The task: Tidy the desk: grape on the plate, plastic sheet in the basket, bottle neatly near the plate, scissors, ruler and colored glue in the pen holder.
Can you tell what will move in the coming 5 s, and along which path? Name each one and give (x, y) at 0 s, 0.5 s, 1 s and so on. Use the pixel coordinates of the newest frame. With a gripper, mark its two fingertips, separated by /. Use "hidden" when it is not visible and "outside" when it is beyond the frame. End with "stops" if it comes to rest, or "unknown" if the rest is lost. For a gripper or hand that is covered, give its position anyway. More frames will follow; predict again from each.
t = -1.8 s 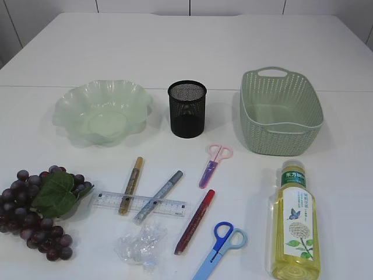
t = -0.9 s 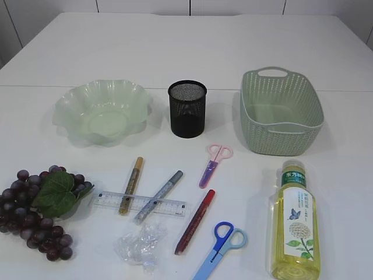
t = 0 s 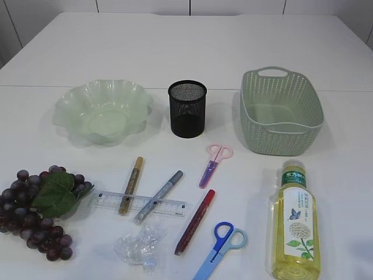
purple grape bunch with leaf: (42, 209) (42, 209) (42, 209) (42, 209) (42, 209) (42, 209) (42, 209) (41, 209) (43, 209) (40, 208) (32, 196)
robot's left gripper: outside outside outside outside/(14, 173) outside/(20, 195) outside/(28, 202) (5, 201)/(33, 209) (13, 208)/(31, 213) (23, 210)/(29, 212) (18, 207)/(24, 208) (7, 186)/(13, 186)

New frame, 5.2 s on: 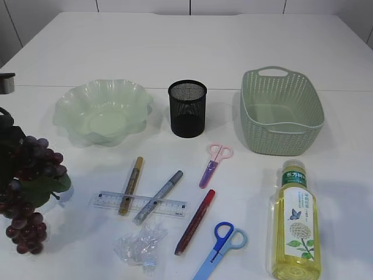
purple grape bunch with leaf: (29, 187) (30, 133) (33, 86) (43, 65) (59, 56) (72, 60) (83, 73) (94, 85) (95, 90) (93, 93) (92, 95)
robot's left gripper: (2, 180)/(9, 180) outside/(5, 136) (7, 71)/(13, 71) (30, 64)/(36, 63) (48, 48)/(54, 48) (61, 60)/(67, 60) (79, 71)/(85, 71) (83, 79)/(90, 80) (84, 82)/(91, 83) stops

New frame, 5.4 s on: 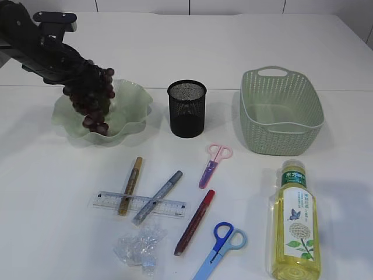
purple grape bunch with leaf: (90, 97) (88, 109) stops
robot's left gripper: (81, 82)/(95, 84) (80, 81)/(97, 82) (78, 80)/(99, 81) (75, 67)/(97, 69) (62, 72)/(86, 73) (58, 68)/(80, 69) (36, 43)/(61, 42) outside/(14, 13) outside outside outside
robot's right gripper: outside outside outside outside outside outside outside (370, 213)/outside (289, 260)/(322, 249) (210, 249)/(249, 237) (173, 247)/(212, 243)

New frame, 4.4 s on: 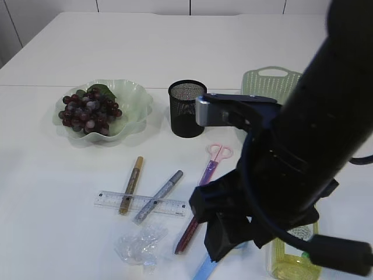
robot's right gripper: (213, 253)/(252, 240) (181, 252)/(219, 246) (134, 226)/(177, 227) (111, 225)/(153, 233) (113, 223)/(153, 231) (122, 234)/(161, 239) (122, 237)/(160, 242) (124, 244)/(161, 249) (123, 242)/(159, 247) (124, 246)/(161, 252) (132, 248)/(152, 251)

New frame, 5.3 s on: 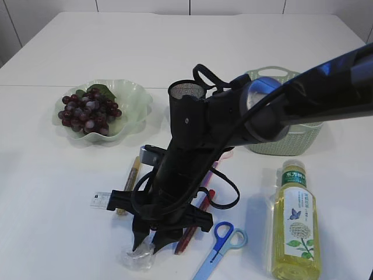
crumpled clear plastic sheet: (141, 251) (143, 257) (146, 263) (147, 263) (153, 246) (166, 193) (175, 121) (241, 72) (278, 60) (288, 69) (284, 90)
robot's right gripper: (134, 250)/(149, 252) (140, 258)/(148, 259) (144, 263)/(152, 264) (141, 249)/(147, 249) (151, 244)/(158, 244) (156, 182)/(162, 181) (174, 105)/(180, 105) (248, 47)/(254, 48) (292, 41)/(297, 41) (285, 62)/(290, 62) (291, 66)/(297, 66)

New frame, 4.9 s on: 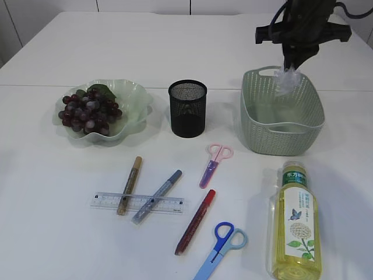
crumpled clear plastic sheet: (287, 79) (274, 121) (278, 119) stops
robot's right gripper: (288, 66)/(293, 66) (276, 68)/(301, 69) (269, 62)/(297, 63) (298, 53)/(333, 54) (364, 38)/outside (368, 116)/outside (359, 176)/outside (334, 183)/outside (320, 201)/(372, 218) (288, 213)/(334, 223) (283, 222)/(329, 231)

